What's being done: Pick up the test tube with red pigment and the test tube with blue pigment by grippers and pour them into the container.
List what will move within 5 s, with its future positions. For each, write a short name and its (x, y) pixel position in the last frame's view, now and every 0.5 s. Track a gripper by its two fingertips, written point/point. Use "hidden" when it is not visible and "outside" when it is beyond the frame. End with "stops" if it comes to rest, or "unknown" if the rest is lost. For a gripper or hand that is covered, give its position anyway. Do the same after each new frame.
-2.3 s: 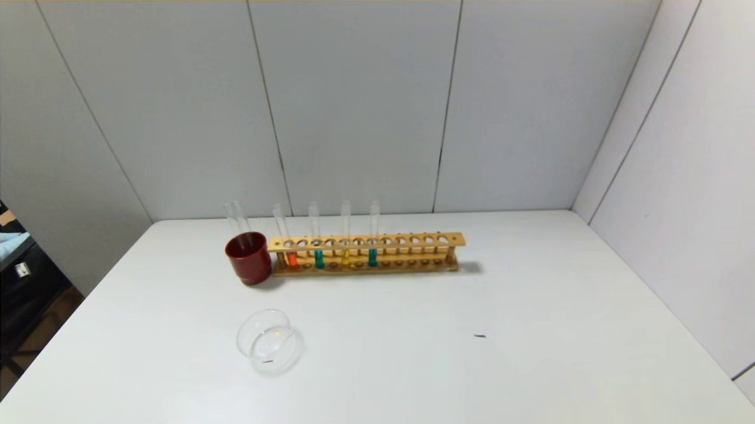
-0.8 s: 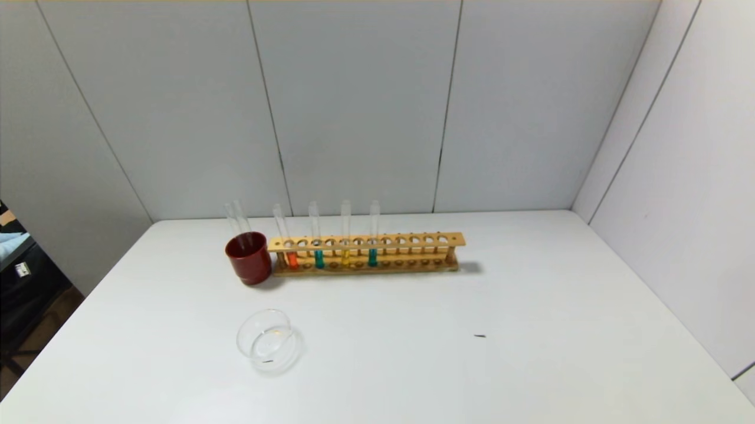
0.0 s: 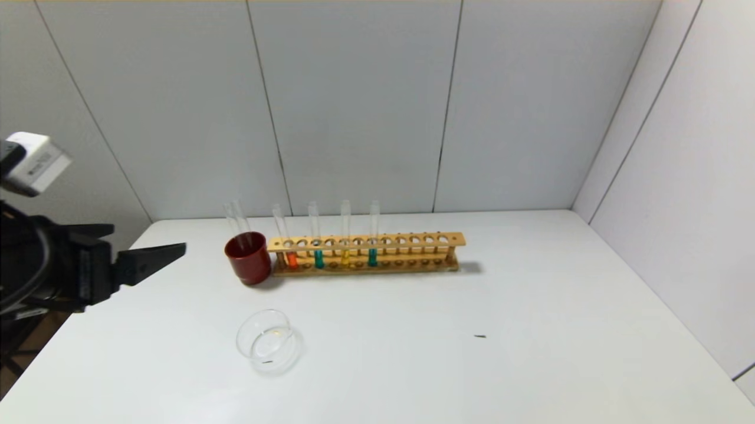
test tube with red pigment: (285, 237) (285, 237) (285, 237) (285, 237) (285, 237) (285, 235) (280, 223) (261, 197) (231, 210) (209, 262) (200, 290)
robot's left gripper: (119, 221)/(186, 236) (206, 222)/(260, 225) (241, 224)/(291, 227) (256, 224)/(302, 225) (266, 223)/(305, 223) (284, 222)/(292, 222) (278, 209)/(286, 209) (257, 167)/(266, 167) (223, 194)/(233, 196) (218, 255)/(226, 261) (216, 266)/(222, 275)

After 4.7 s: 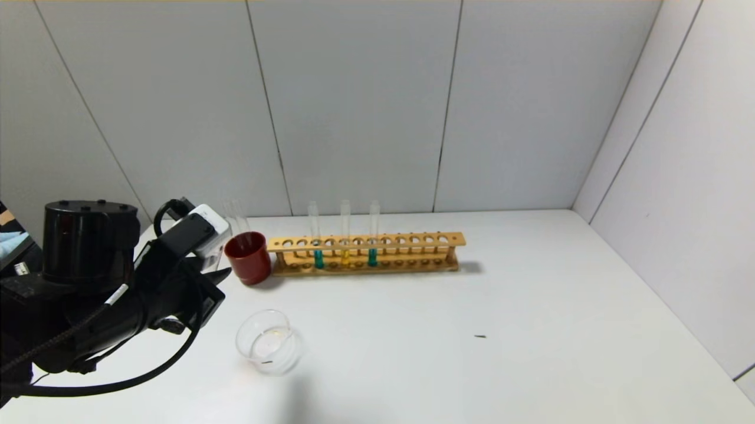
test tube with red pigment: (204, 280) (197, 293) (183, 284) (193, 279) (204, 276) (211, 275) (217, 274) (220, 271) (224, 269) stops
robot's left gripper: (216, 259)/(224, 266) (211, 269)/(217, 278) (201, 255)/(204, 264) (218, 254)/(219, 263) (229, 255)/(229, 264) (231, 258)/(231, 267) (239, 262)/(237, 271) (236, 257)/(233, 265) stops

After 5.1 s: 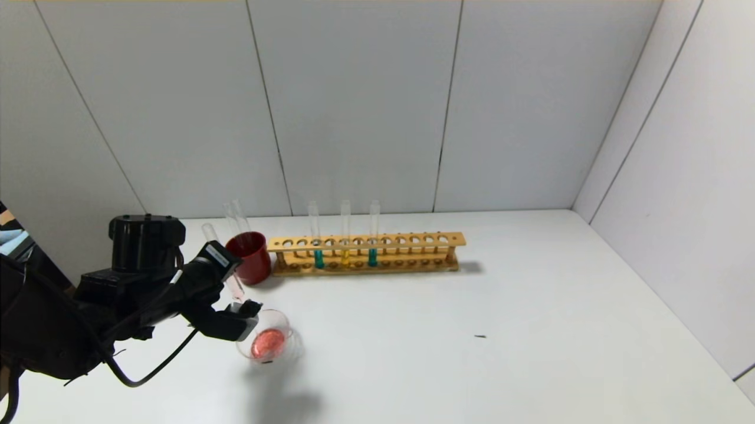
test tube with red pigment: (225, 265) (226, 263) (227, 260) (228, 256) (229, 253) (226, 245) (201, 233) (156, 217) (182, 213) (215, 215) (227, 222)
robot's left gripper: (238, 260)/(233, 267) (240, 260)/(235, 267) (240, 259)/(235, 266) (241, 255)/(235, 260) (242, 253)/(236, 259) (241, 250)/(235, 256) (197, 197)/(199, 206) (157, 188)/(168, 192) (186, 196)/(195, 197) (213, 193)/(221, 194) (228, 209)/(235, 209)

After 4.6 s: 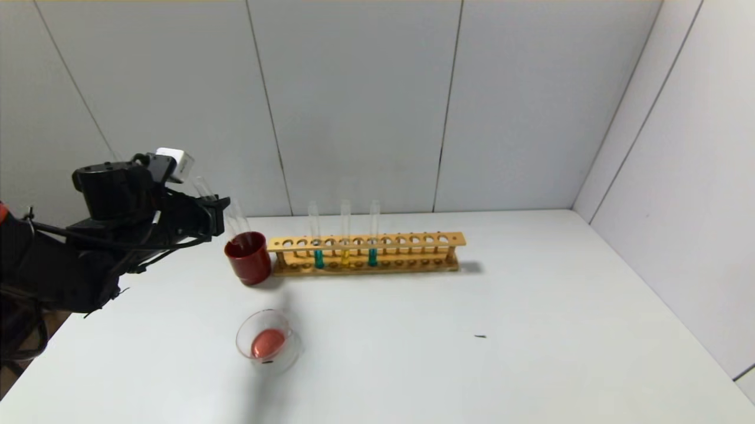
test tube with red pigment: (222, 216) (228, 224) (235, 232) (235, 237) (234, 243) (234, 249) stops
robot's left gripper: (217, 196)/(225, 197) (228, 211)/(236, 212) (230, 215)/(237, 216) (226, 216)/(244, 219) (216, 214)/(259, 220) (204, 181)/(250, 188) (214, 164)/(267, 176) (249, 214)/(299, 233) (283, 223)/(327, 237) (292, 215)/(335, 223) (297, 215)/(339, 223)

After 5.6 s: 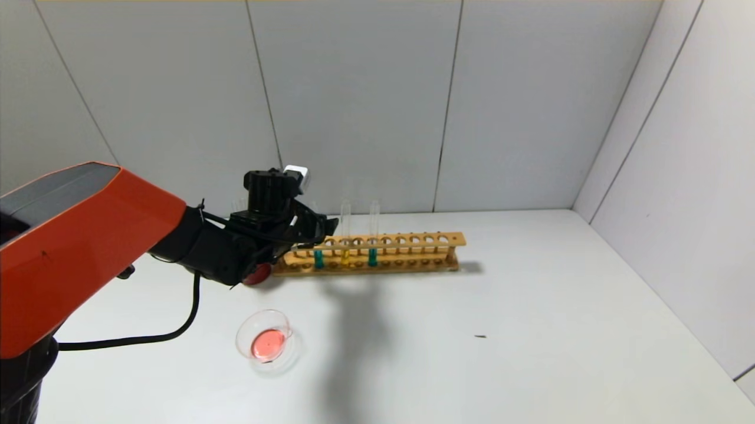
test tube with blue pigment: (316, 236) (316, 235) (316, 231) (307, 197) (277, 205) (237, 263) (216, 284) (197, 303) (206, 299) (213, 294) (216, 288)
robot's left gripper: (294, 209)/(337, 216) (311, 216)/(326, 219) (317, 213)/(324, 214) (310, 170)/(318, 172) (285, 168)/(294, 170) (236, 256)/(243, 263) (216, 262)/(221, 271) (220, 281)/(221, 291) (229, 279)/(229, 289) (233, 282)/(232, 292) (234, 283)/(231, 292)

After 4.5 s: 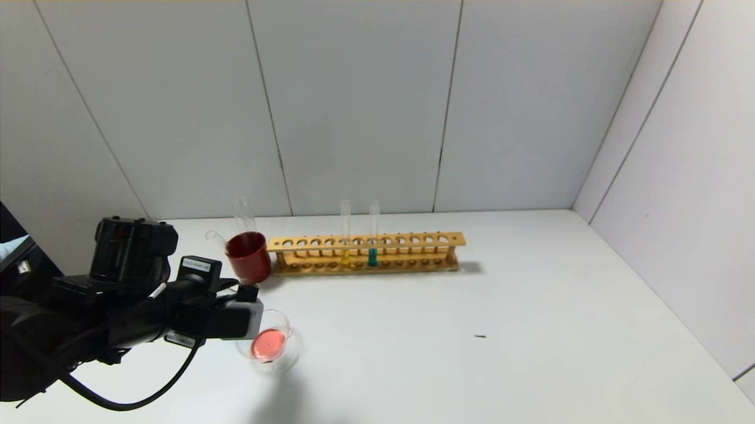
test tube with blue pigment: (212, 294) (216, 289) (219, 283) (224, 281) (223, 279) (222, 276) (221, 272) (219, 268) (219, 262) (217, 259) (214, 254)
robot's left gripper: (233, 282)/(231, 291) (234, 283)/(231, 292) (233, 280)/(229, 288) (238, 279)/(234, 287) (235, 280)/(230, 288) (234, 273)/(229, 280) (234, 272)/(229, 279) (234, 271)/(228, 277) (235, 267)/(228, 273) (232, 264)/(225, 270) (231, 262)/(224, 268)

